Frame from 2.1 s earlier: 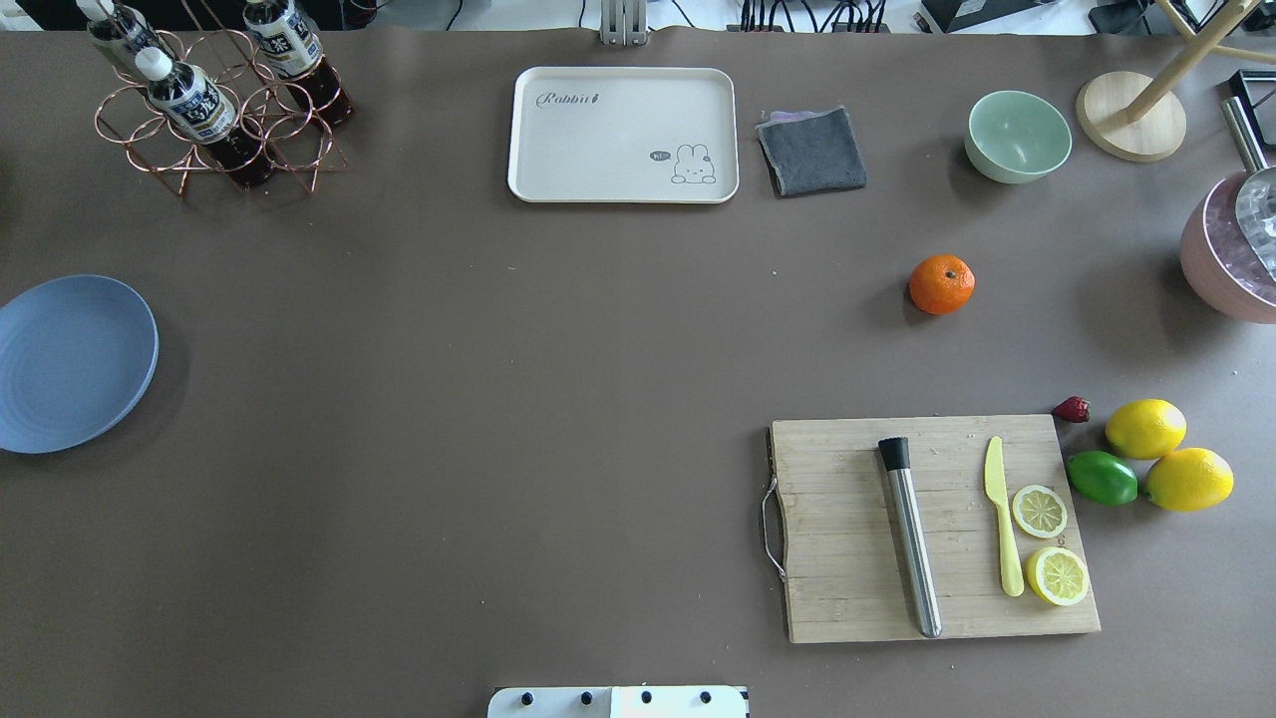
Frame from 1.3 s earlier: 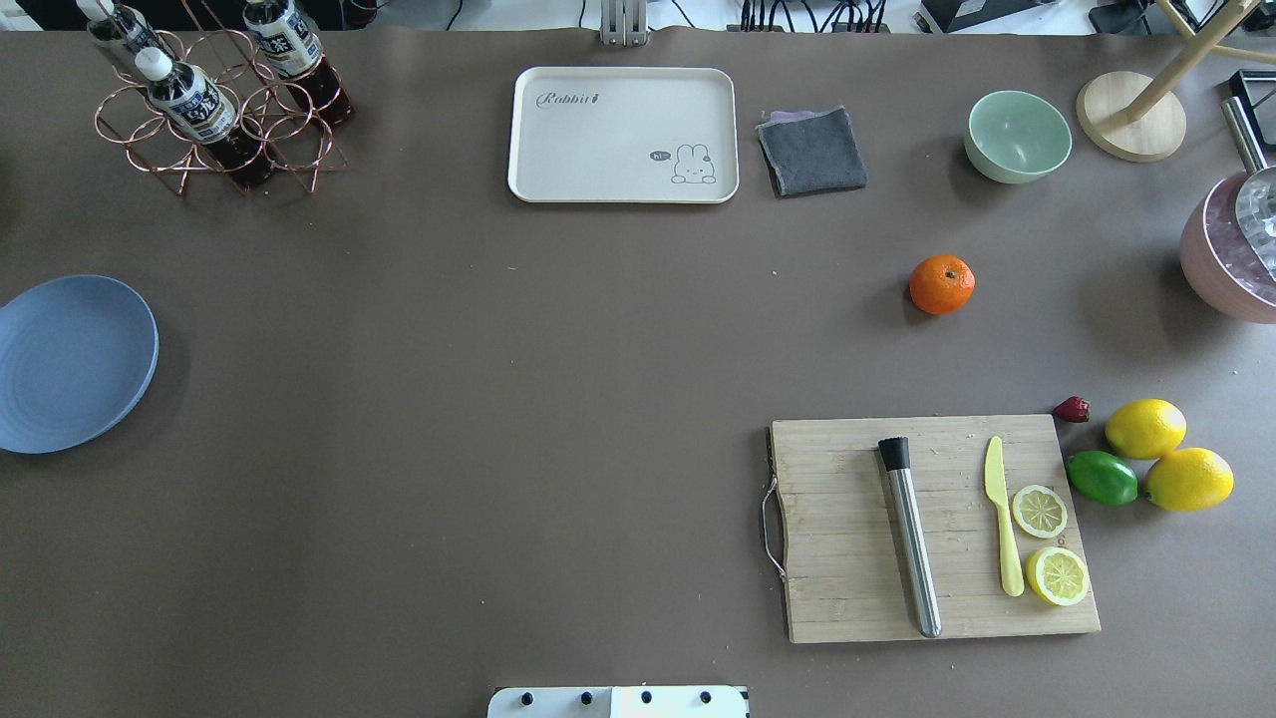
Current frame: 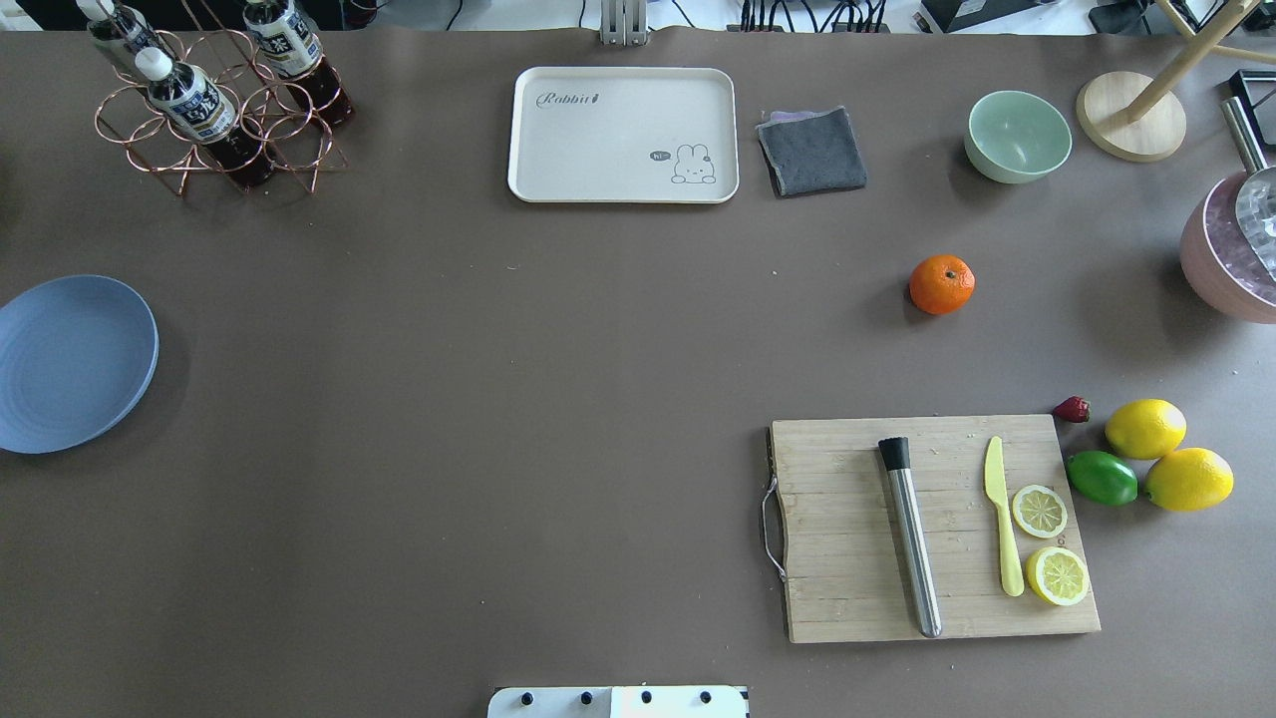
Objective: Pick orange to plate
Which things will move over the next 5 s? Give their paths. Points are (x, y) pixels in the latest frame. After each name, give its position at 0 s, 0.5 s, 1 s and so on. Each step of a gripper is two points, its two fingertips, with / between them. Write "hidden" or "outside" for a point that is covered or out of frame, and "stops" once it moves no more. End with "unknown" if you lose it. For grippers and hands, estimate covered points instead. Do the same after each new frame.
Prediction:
robot's left gripper: outside outside outside outside outside outside outside outside outside/(29, 355) outside/(45, 365) (40, 354)/(44, 355)

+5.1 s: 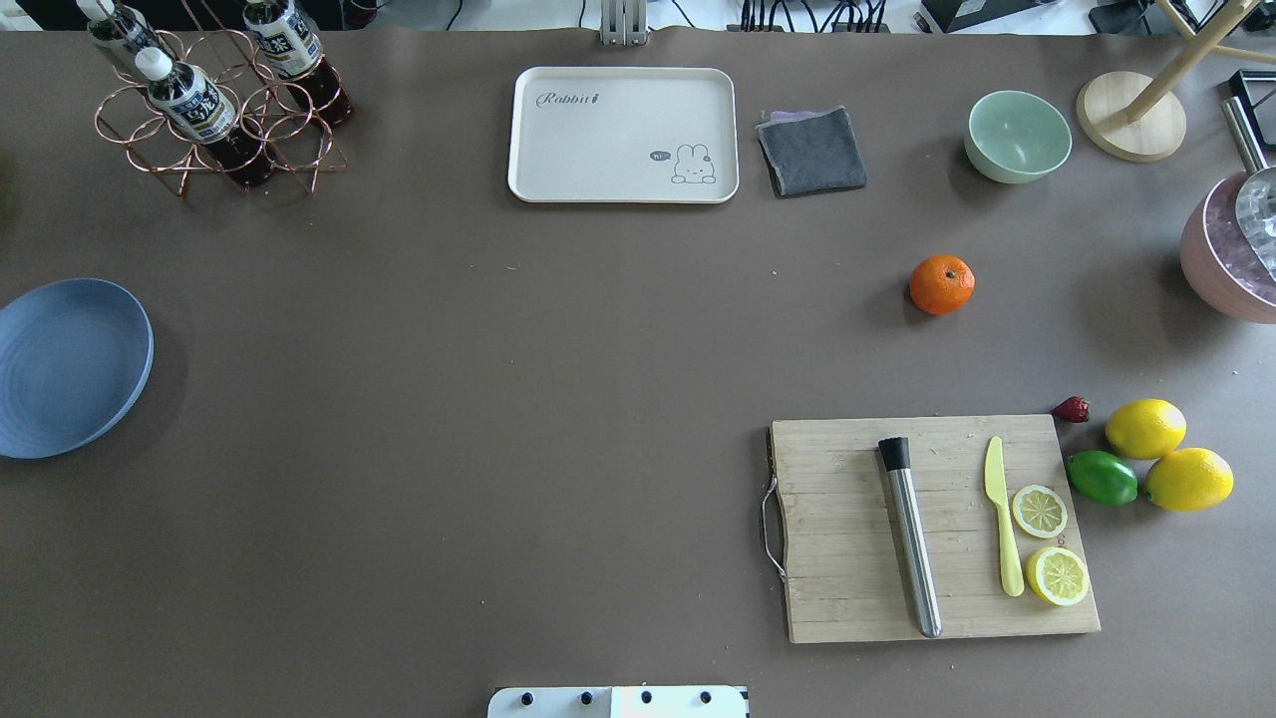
blue plate: (52, 367) (163, 321) (275, 275) (482, 345) (602, 411) (622, 433) (631, 447) stops
orange: (941, 283) (941, 283) (941, 283) (941, 283) (941, 283) (941, 283) (941, 283) (873, 311) (779, 350) (667, 439) (639, 465)
robot's left gripper: (54, 344)/(58, 345) (144, 290)/(147, 289) (322, 301)/(325, 300) (467, 384)/(470, 382) (524, 439)/(527, 437) (546, 463)/(549, 462) (542, 471)/(554, 466) (502, 459)/(566, 432) (408, 423)/(478, 410) (327, 390)/(397, 387) (322, 388)/(391, 385)
robot's right gripper: outside outside (1094, 284)/(1164, 280) (987, 278)/(1057, 274) (944, 272)/(1013, 268) (920, 279)/(987, 273) (917, 286)/(981, 279) (900, 278)/(952, 275) (772, 319)/(828, 327) (633, 435)/(692, 444) (609, 458)/(667, 467)

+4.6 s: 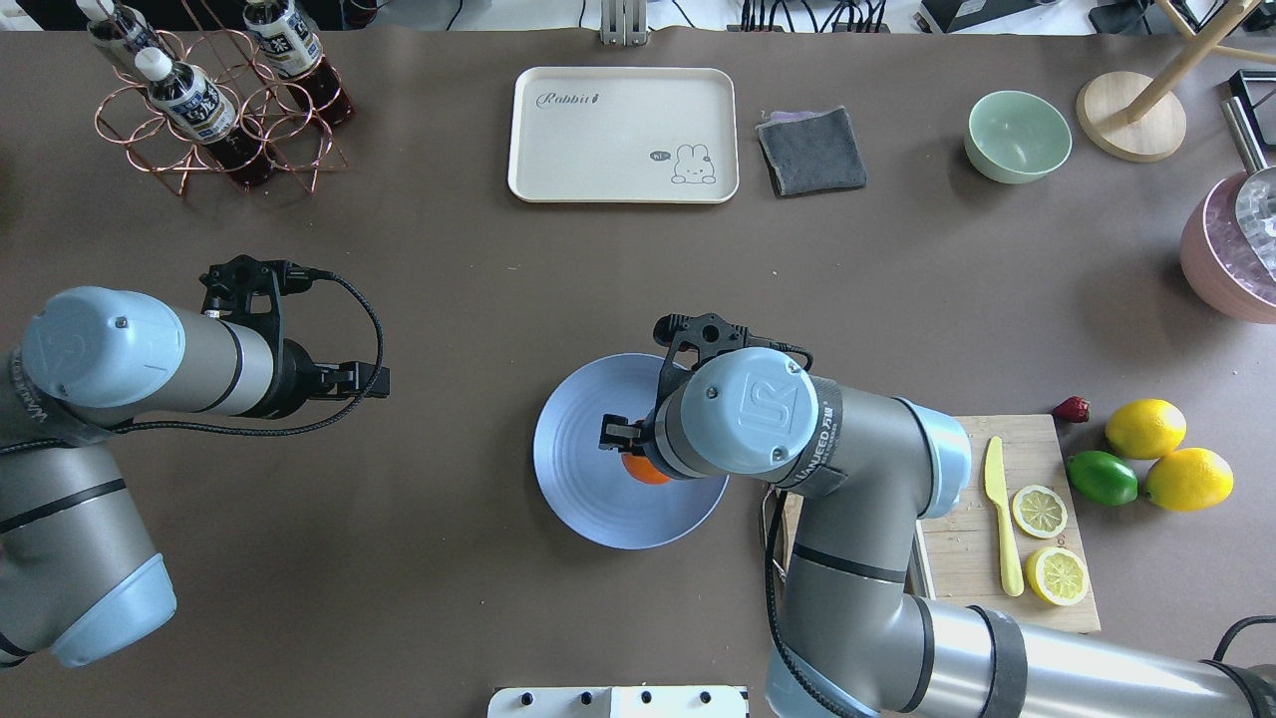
robot's left gripper: (325, 389)/(394, 386) (322, 388)/(391, 385) (326, 388)/(394, 385) (310, 375)/(379, 368) (149, 308)/(219, 310) outside outside outside outside stops
robot's right gripper: (624, 443)/(684, 452) (610, 459)/(668, 467) (612, 458)/(675, 467) (626, 413)/(702, 427) (895, 287)/(979, 296) outside outside outside stops

